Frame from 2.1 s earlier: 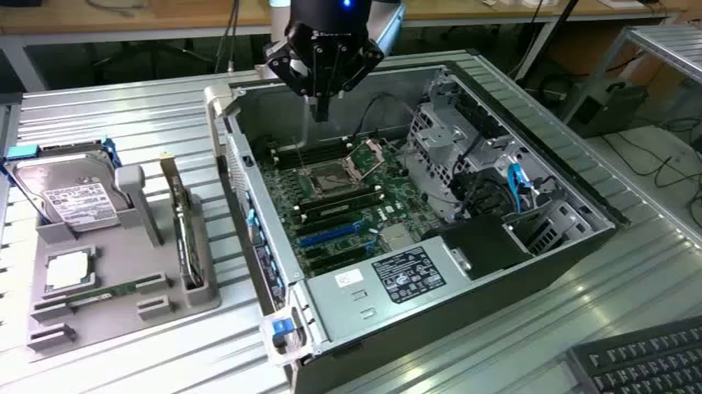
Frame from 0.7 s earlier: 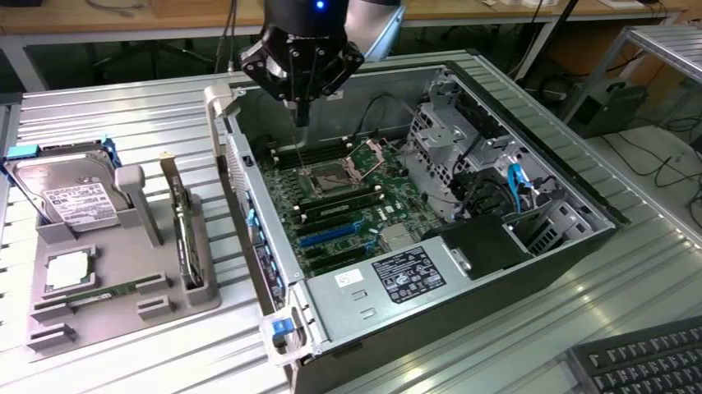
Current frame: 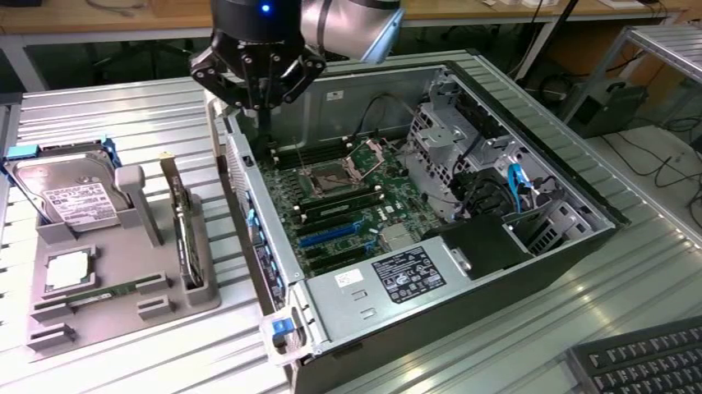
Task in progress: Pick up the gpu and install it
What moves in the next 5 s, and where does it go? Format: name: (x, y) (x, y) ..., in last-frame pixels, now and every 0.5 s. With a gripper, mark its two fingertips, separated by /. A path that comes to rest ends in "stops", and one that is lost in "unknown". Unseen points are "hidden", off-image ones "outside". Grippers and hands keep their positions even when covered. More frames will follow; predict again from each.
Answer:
gripper: (266, 130)/(265, 130) (242, 135)/(242, 135) (219, 143)/(218, 143) (195, 154)/(195, 154) (175, 163)/(174, 163) (164, 169)/(163, 169) (164, 169)/(163, 169) (164, 169)/(163, 169) (165, 169)/(162, 170) (175, 168)/(153, 172) (177, 175)/(152, 180)

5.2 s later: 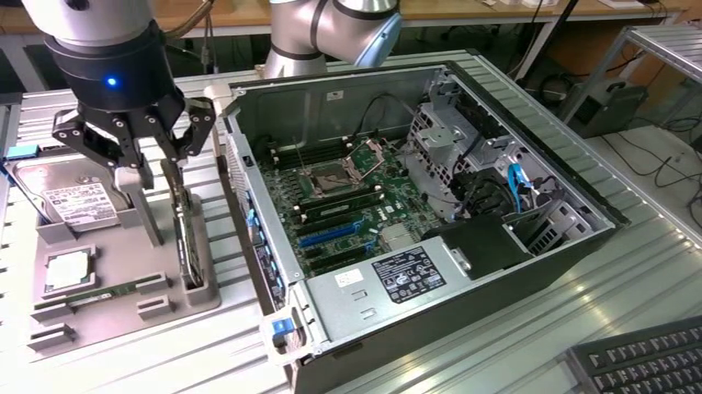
gripper: (178, 179)/(153, 183) (179, 186)/(154, 190) (181, 195)/(157, 199) (182, 203)/(158, 208) (183, 208)/(159, 213) (185, 213)/(162, 218) (187, 219)/(164, 223) (189, 224)/(166, 228) (192, 228)/(170, 232) (194, 233)/(172, 237) (194, 235)/(173, 238)

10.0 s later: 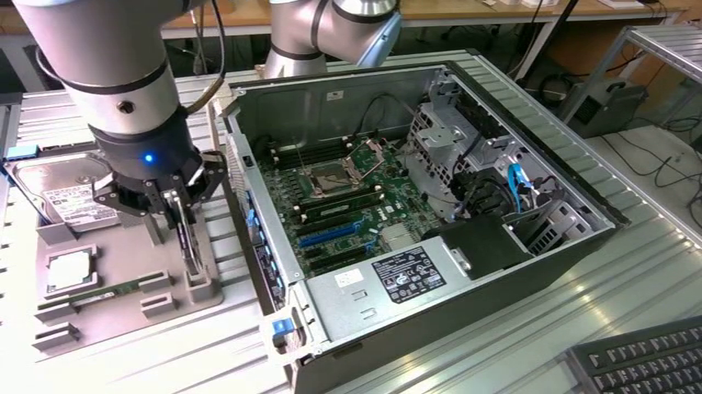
graphics card: (183, 217) (181, 207) (180, 198) (185, 186) (192, 174) (203, 160) (218, 146) (244, 137) (278, 130) (297, 130) (322, 131)
gripper: (190, 220)/(176, 224) (187, 211)/(173, 214) (186, 199)/(171, 203) (191, 188)/(175, 191) (197, 175)/(180, 179) (209, 160)/(192, 163) (224, 144)/(206, 148) (245, 131)/(227, 134) (279, 125)/(262, 128) (301, 124)/(285, 127) (321, 127)/(306, 130)

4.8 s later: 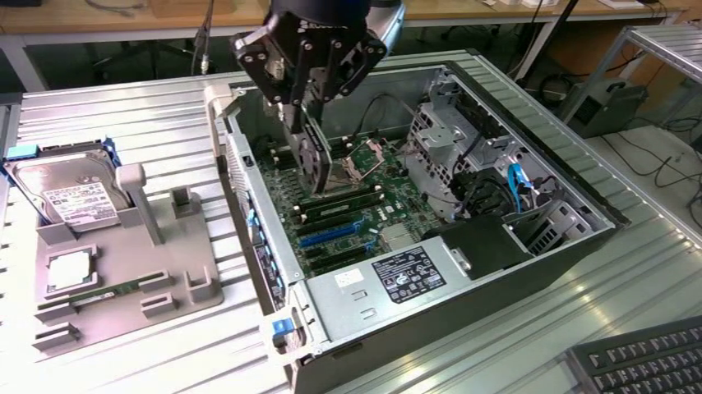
graphics card: (307, 130) (331, 132) (345, 133) (354, 134) (363, 135) (372, 136) (381, 137) stops
gripper: (313, 126)/(298, 128) (333, 129)/(318, 132) (351, 132)/(338, 134) (369, 135)/(356, 137) (393, 137)/(381, 139) stops

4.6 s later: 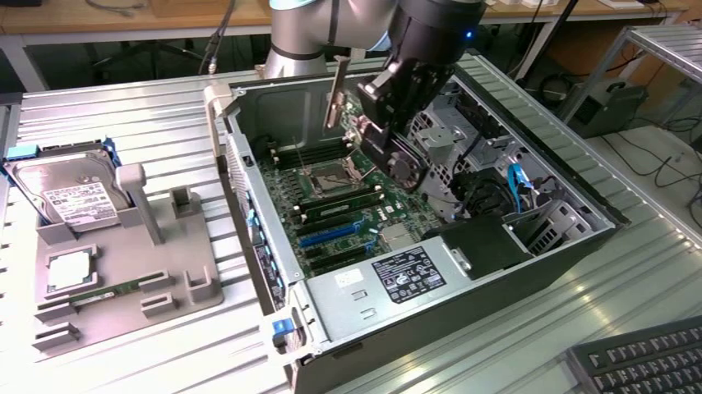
graphics card: (378, 139) (378, 140) (377, 141) (376, 141) (376, 142) (375, 143) (375, 144) (374, 146) (373, 148) stops

